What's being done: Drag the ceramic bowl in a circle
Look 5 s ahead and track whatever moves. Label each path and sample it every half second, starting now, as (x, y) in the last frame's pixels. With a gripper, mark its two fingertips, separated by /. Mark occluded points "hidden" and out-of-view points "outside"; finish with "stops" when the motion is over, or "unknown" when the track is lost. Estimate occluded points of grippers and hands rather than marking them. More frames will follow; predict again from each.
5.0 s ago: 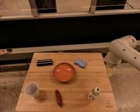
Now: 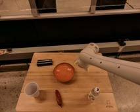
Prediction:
orange ceramic bowl: (64, 73) (65, 73) (65, 73) (66, 73) (67, 73) (67, 74) (68, 74) (69, 74) (69, 74) stops
robot's right gripper: (87, 77)/(73, 70) (85, 79)/(72, 72) (83, 80)/(70, 74) (82, 80)/(69, 75) (81, 81)/(69, 76) (77, 80)/(72, 78) (78, 81)/(77, 81) (80, 84)/(78, 83) (77, 85)/(76, 85) (72, 86)/(71, 86) (75, 85)/(67, 83)

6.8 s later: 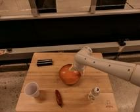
orange ceramic bowl: (70, 74) (70, 74) (70, 74) (69, 74) (67, 74) (66, 73) (65, 73) (64, 71) (65, 69) (67, 66) (70, 64)
robot's right gripper: (82, 80)/(68, 76) (83, 81)/(69, 76) (83, 82)/(70, 77) (82, 82)/(70, 78) (77, 81)/(73, 80) (75, 81)/(74, 80) (74, 80)/(74, 80) (74, 78)/(73, 78) (74, 76)/(73, 76) (76, 73)/(75, 73) (79, 71)/(79, 71)

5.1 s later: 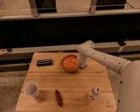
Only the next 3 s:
orange ceramic bowl: (71, 64) (73, 65) (76, 66) (77, 68) (74, 71) (70, 74) (66, 75)
robot's right gripper: (80, 71)/(79, 71) (85, 71)/(84, 70) (87, 73)/(87, 73) (87, 75)/(86, 75) (84, 79)/(83, 79) (79, 82)/(78, 81) (74, 82)/(73, 82)

